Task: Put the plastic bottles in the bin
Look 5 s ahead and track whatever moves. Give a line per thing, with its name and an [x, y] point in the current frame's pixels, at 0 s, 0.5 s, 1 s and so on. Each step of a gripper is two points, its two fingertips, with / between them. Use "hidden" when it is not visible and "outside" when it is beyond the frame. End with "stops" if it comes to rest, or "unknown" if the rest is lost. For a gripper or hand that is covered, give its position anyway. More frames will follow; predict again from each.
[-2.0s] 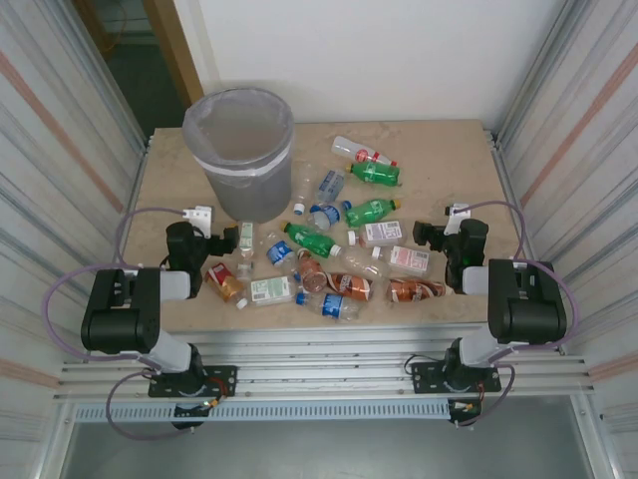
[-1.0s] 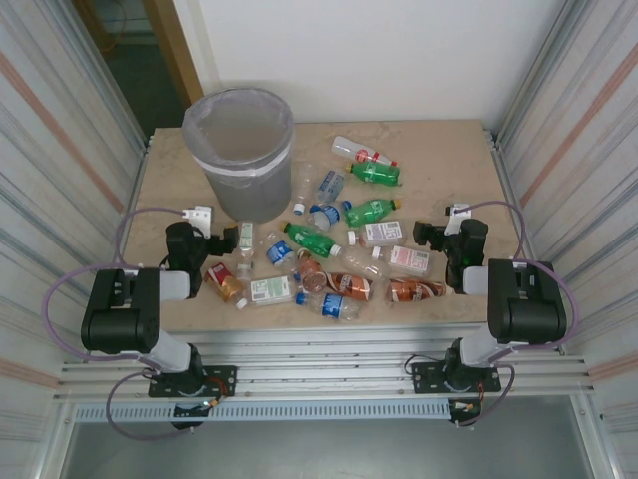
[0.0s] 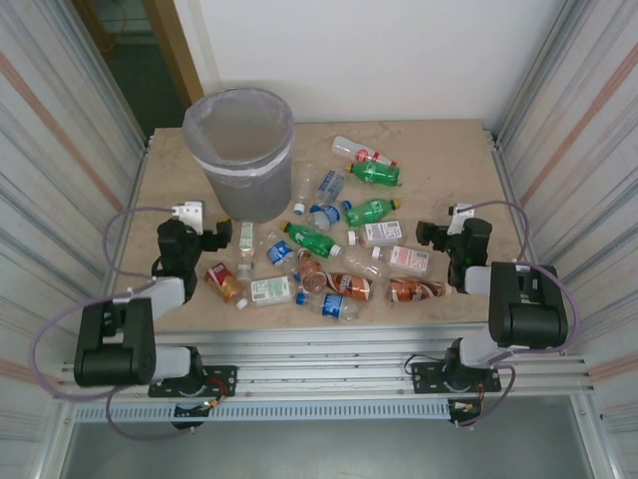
amber bottle with red label: [225, 283] [225, 283] [225, 283] [222, 285] [215, 291] [205, 241] [193, 156] [226, 113] [234, 125] [237, 130] hidden
robot's left gripper: [190, 216]/[224, 218] [160, 231]/[195, 217] [198, 289]/[228, 271] [202, 299]/[231, 279] [203, 296]/[219, 283] [198, 259]/[214, 249] [181, 149]/[204, 144] [212, 106]/[233, 106] [224, 116]/[244, 117] [224, 127]/[250, 129] [224, 110]/[261, 115]
robot's right gripper: [424, 221]/[456, 223] [440, 202]/[474, 208] [445, 195]/[477, 206] [431, 198]/[465, 208] [427, 194]/[462, 204] [431, 192]/[466, 203] stops

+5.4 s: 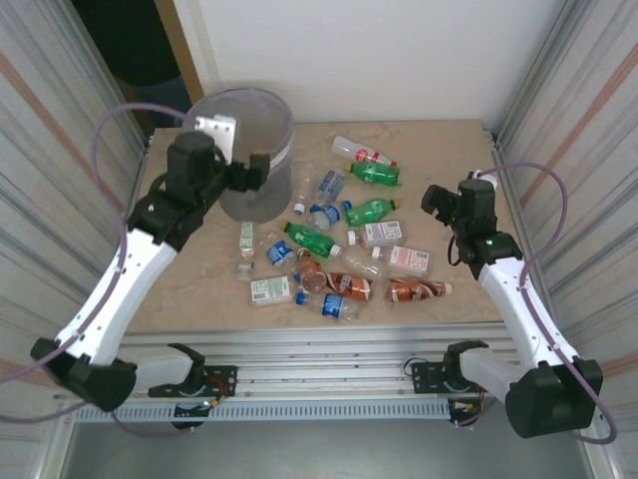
slim clear bottle with white label: [246, 249] [246, 249] [246, 250] [243, 251] [237, 243] [223, 202] [208, 161] [229, 114] [226, 118] hidden hidden
robot's left gripper: [218, 145]/[260, 154] [214, 231]/[251, 232] [227, 251]/[256, 248] [229, 256]/[253, 252] [227, 255]/[246, 251] [197, 233]/[218, 227] [201, 165]/[224, 162] [222, 109]/[243, 107] [217, 126]/[237, 124] [215, 136]/[237, 133] [211, 134]/[242, 130]

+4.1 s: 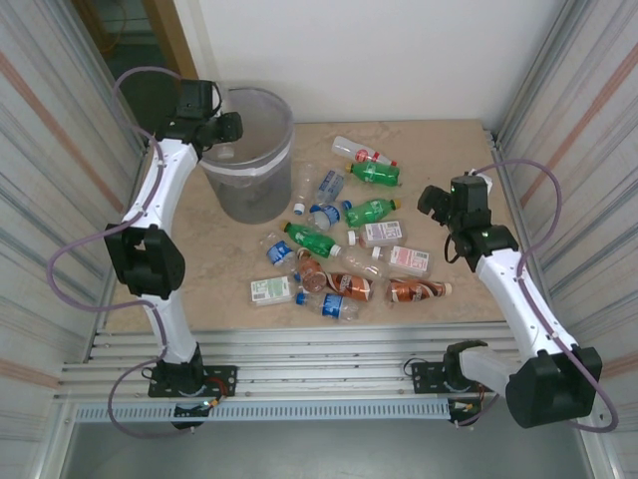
clear bottle with green-white label: [273, 290] [273, 290] [273, 290] [273, 290] [273, 290] [273, 290] [274, 289] [276, 286] [278, 282] [275, 251] [272, 214]
brown coffee bottle: [310, 270] [310, 270] [310, 270] [310, 270] [310, 270] [310, 270] [312, 269] [315, 264] stops
robot's left gripper: [215, 128]/[234, 125] [215, 137]/[238, 134] [211, 132]/[244, 128] [218, 140]/[253, 139] [232, 202]/[268, 210] [248, 252]/[275, 273] [258, 266]/[275, 294] [263, 278]/[278, 305] [263, 281]/[272, 300] [264, 277]/[272, 297] [261, 230]/[275, 251]

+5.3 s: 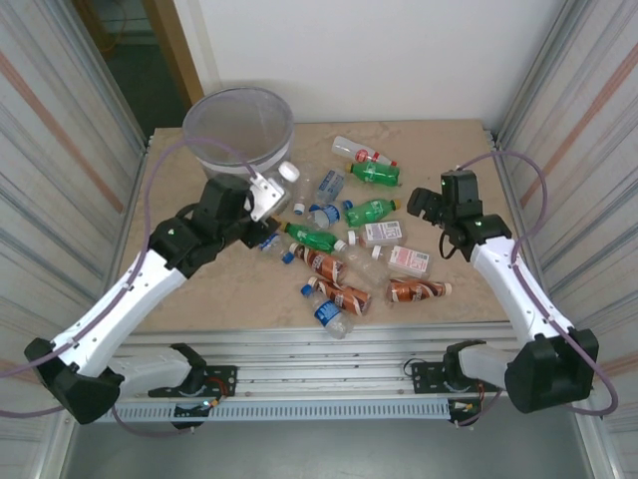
clear bottle with green-white label: [270, 195] [254, 159] [238, 123] [230, 103] [235, 109] [241, 130] hidden hidden hidden hidden hidden
blue-label water bottle: [327, 311] [327, 311] [327, 311] [327, 311] [327, 311] [327, 311] [327, 311] [327, 311] [327, 311] [324, 310] [315, 288]
robot's left gripper: [253, 198]/[273, 217] [209, 118]/[237, 125] [215, 122]/[241, 125] [219, 121]/[244, 121] [224, 124]/[247, 125] [218, 132]/[251, 131] [215, 139]/[251, 137] [225, 153]/[263, 153] [224, 156]/[262, 156] [211, 154]/[251, 154] [204, 172]/[243, 170]
robot's right gripper: [419, 200]/[454, 212] [380, 221]/[418, 222] [345, 257]/[382, 246] [333, 276]/[368, 260] [321, 294]/[350, 276] [318, 305]/[343, 290] [318, 309]/[339, 296] [321, 318]/[339, 306] [322, 321]/[338, 308] [320, 320]/[337, 307] [309, 302]/[323, 291]

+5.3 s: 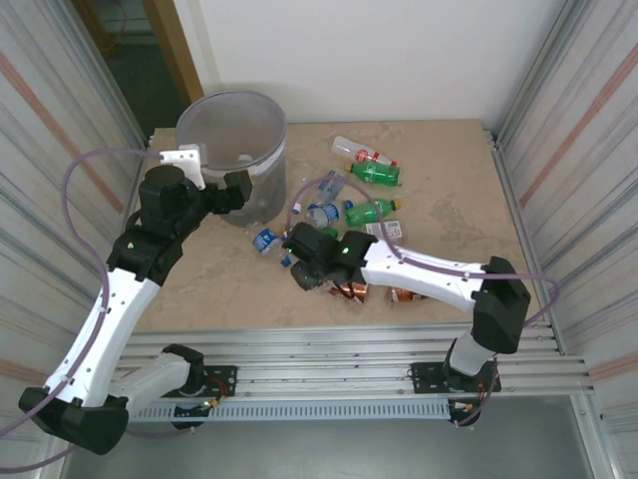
blue-label water bottle: [307, 269] [298, 203] [292, 190] [291, 191] [280, 175] [260, 141] [248, 119] [250, 123] [255, 133] hidden hidden
robot's left gripper: [206, 175]/[244, 173] [230, 179]/[262, 182] [271, 168]/[287, 173] [278, 167]/[285, 170] [276, 155]/[278, 156] [242, 110]/[248, 112] [235, 93]/[242, 94] [246, 95]/[253, 96] [245, 110]/[269, 115] [240, 110]/[274, 116] [231, 138]/[270, 145]
robot's right gripper: [303, 272]/[317, 261] [294, 216]/[310, 207] [280, 203]/[295, 193] [280, 204]/[294, 193] [274, 206]/[306, 184] [301, 196]/[338, 179] [328, 186]/[368, 179] [336, 192]/[376, 186] [339, 192]/[379, 188] [334, 210]/[373, 203] [300, 237]/[328, 223]

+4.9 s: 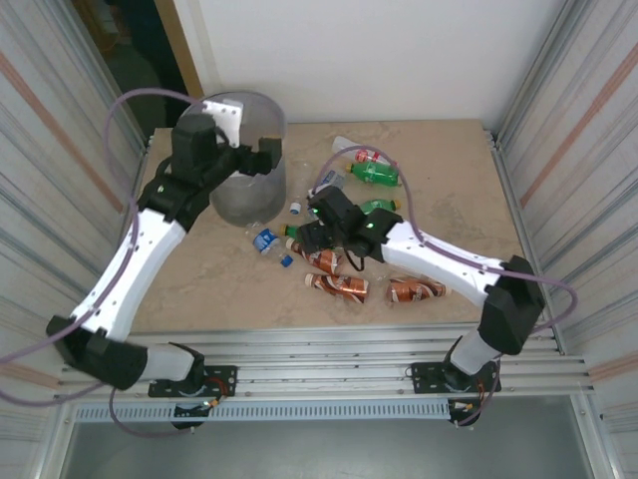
blue-label water bottle: [268, 242] [268, 242] [266, 242] [265, 243] [263, 244] [261, 245] [265, 240] [278, 226] [288, 212] [290, 197] [288, 187]
brown coffee bottle: [316, 255] [316, 257] [317, 258] [317, 259] [314, 263] [312, 267] stops
brown coffee bottle: [339, 286] [339, 286] [339, 286] [338, 288] [336, 294] [333, 300] stops
robot's left gripper: [236, 131]/[275, 139] [182, 183]/[224, 179] [147, 208]/[188, 194] [142, 218]/[182, 202] [142, 222]/[181, 205] [143, 223]/[181, 206] [143, 223]/[182, 206] [153, 211]/[191, 197] [222, 185]/[252, 183] [272, 173]/[293, 173] [285, 170]/[293, 170]
robot's right gripper: [306, 234]/[335, 222] [273, 252]/[292, 239] [259, 254]/[279, 239] [255, 255]/[274, 240] [254, 260]/[272, 244] [255, 259]/[269, 245] [254, 250]/[268, 236] [265, 237]/[281, 223] [286, 223]/[303, 209] [285, 209]/[303, 195] [279, 199]/[297, 185]

